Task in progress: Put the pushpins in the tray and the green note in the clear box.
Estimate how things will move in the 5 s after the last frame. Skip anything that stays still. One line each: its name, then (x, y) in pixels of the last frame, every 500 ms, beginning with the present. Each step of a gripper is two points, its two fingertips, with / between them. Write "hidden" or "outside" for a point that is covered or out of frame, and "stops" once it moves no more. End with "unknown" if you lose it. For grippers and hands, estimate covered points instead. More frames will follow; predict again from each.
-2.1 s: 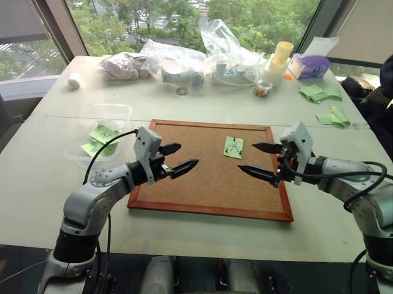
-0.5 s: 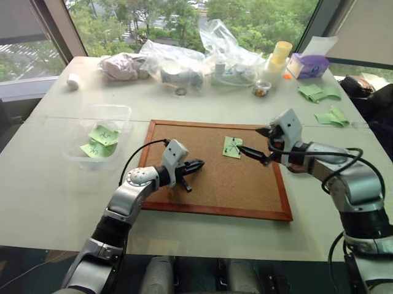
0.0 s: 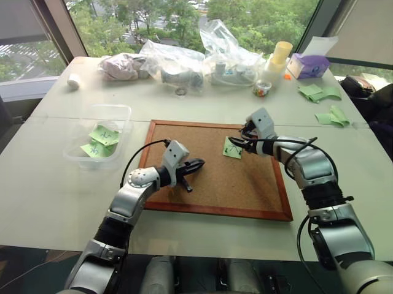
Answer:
dark pushpin: (234, 139) (232, 140) (235, 131) (281, 139) (291, 152) hidden hidden hidden hidden (287, 151) (287, 151)
dark pushpin: (240, 152) (238, 153) (238, 153) (238, 153) (238, 153) (238, 153) (241, 150) (251, 143) (267, 140) (299, 151) (297, 155)
right gripper: (228, 138)/(240, 130) (229, 140)/(233, 138) (233, 131)/(236, 130) (279, 139)/(282, 137) (288, 154)/(298, 150) (258, 153)/(273, 145) (237, 149)/(249, 141) (248, 142)/(254, 138) (264, 140)/(267, 138) (294, 151)/(300, 148) (279, 154)/(297, 149)

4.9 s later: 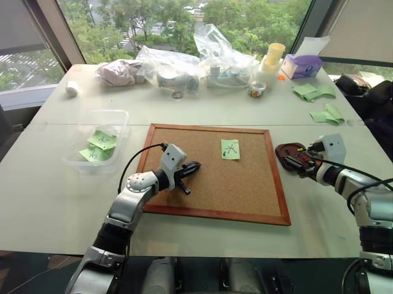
green paper note: (231, 149) (230, 149) (230, 149) (229, 149) (233, 138) (233, 145) (230, 146) (223, 146) (214, 144) (211, 144) (206, 140)
dark pushpin: (225, 154) (224, 154) (224, 154) (223, 154) (227, 145) (228, 152) (226, 154) (245, 148) (294, 146) (297, 157) hidden
left gripper: (200, 162)/(201, 164) (199, 162)/(200, 164) (198, 162)/(199, 164) (198, 162)/(199, 164) (196, 159)/(198, 162) (216, 140)/(221, 142) (225, 141)/(229, 142) (219, 139)/(220, 141) (211, 138)/(213, 139) (208, 138)/(210, 139) (203, 135)/(205, 136)
right gripper: (283, 157)/(300, 151) (263, 154)/(276, 150) (241, 154)/(249, 151) (220, 154)/(223, 152) (225, 145)/(227, 143) (225, 153)/(228, 150) (224, 155)/(227, 152) (243, 148)/(246, 145) (290, 146)/(295, 143) (290, 157)/(306, 151) (287, 148)/(307, 143)

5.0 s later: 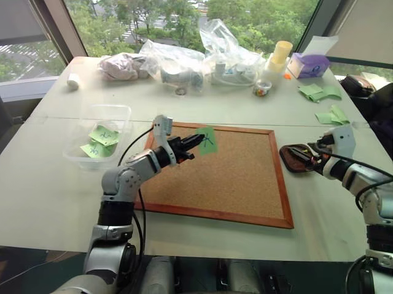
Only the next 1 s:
green paper note: (206, 140) (120, 92) (107, 128)
left gripper: (203, 135)/(205, 136) (115, 88)/(117, 90) (84, 116)/(107, 107)
right gripper: (287, 148)/(307, 143) (241, 149)/(255, 135) (235, 147)/(248, 132)

